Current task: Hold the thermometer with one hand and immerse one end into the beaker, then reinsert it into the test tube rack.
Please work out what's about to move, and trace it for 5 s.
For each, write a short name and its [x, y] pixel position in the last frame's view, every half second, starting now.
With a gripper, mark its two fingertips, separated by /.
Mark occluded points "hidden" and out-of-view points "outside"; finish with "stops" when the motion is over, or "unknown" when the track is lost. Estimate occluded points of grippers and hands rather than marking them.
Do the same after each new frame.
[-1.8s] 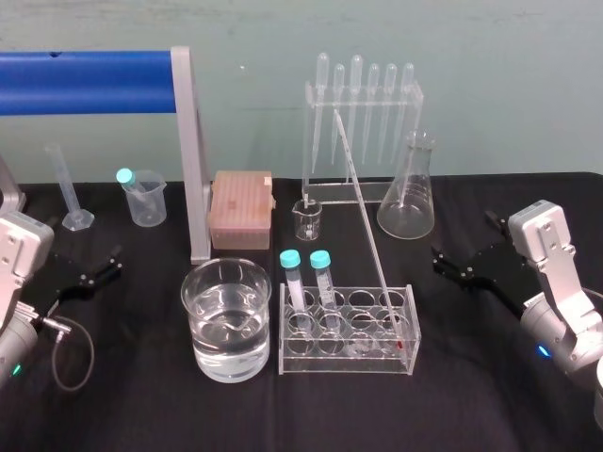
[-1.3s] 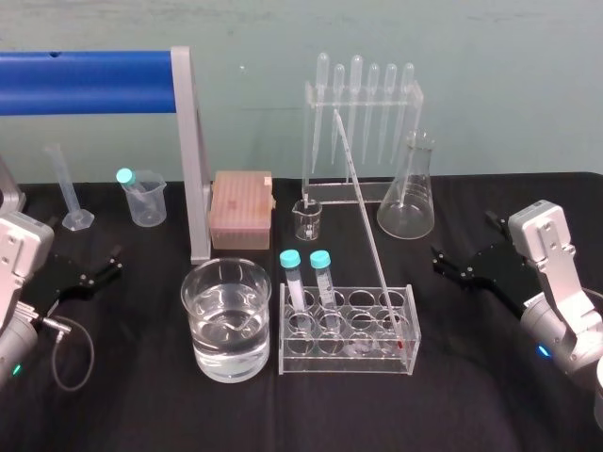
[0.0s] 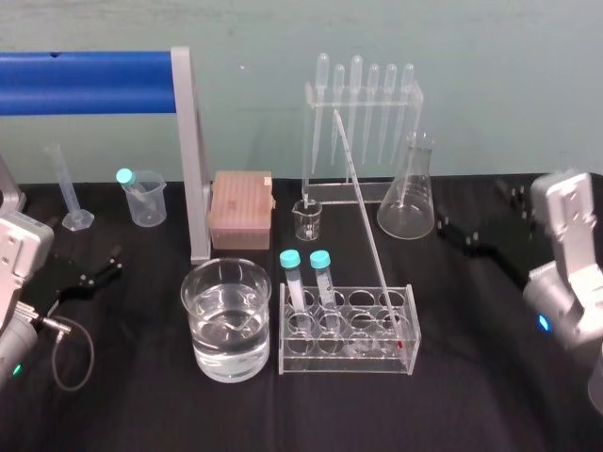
robot's right gripper: [439, 204]/[493, 182] [417, 75]/[481, 59] [345, 93]/[403, 77] [331, 127]/[383, 111] [322, 155]/[372, 140] [316, 162]/[364, 147] [316, 164]/[364, 149] [317, 163]/[361, 149] [328, 159]/[351, 152] [341, 158]/[345, 156] [343, 153]/[347, 151]

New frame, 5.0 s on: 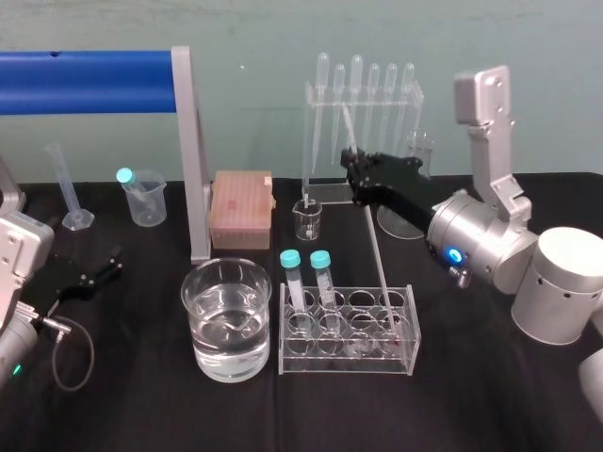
glass thermometer with red tip: [369, 220] [331, 181] [293, 142] [254, 103] [224, 158] [220, 193] [218, 211] stops
robot's right gripper: [343, 153]/[347, 151] [368, 54]/[372, 53] outside [246, 4]/[249, 1] [205, 88]/[208, 85] [198, 127]/[200, 124] [193, 149]/[195, 145] stops

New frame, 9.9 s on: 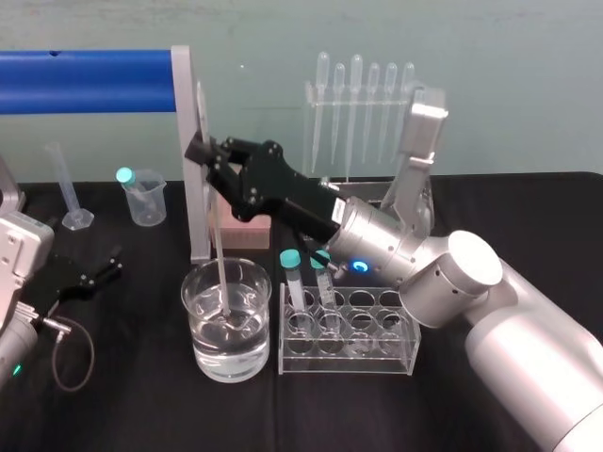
glass thermometer with red tip: [213, 202] [225, 114] [349, 128] [446, 143] [432, 164] [418, 185] [408, 205] [404, 223] stops
robot's right gripper: [189, 144]/[191, 140] [206, 38]/[209, 33] outside [444, 87]/[447, 83] [424, 101]/[427, 98] [408, 123]/[411, 120] [401, 141]/[404, 138] [396, 161]/[399, 159] [395, 167]/[397, 165] stops

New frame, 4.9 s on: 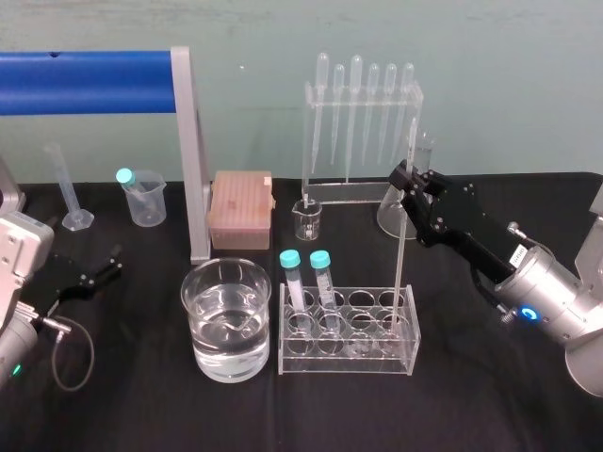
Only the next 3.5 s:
glass thermometer with red tip: [402, 221] [405, 218] [402, 221] [386, 228] stops
robot's right gripper: [394, 167]/[398, 164] [383, 171]/[401, 154] [376, 179]/[409, 148] [376, 179]/[409, 148] [378, 177]/[413, 147] [454, 173]/[503, 162] [445, 206]/[491, 199] [446, 205]/[493, 197]

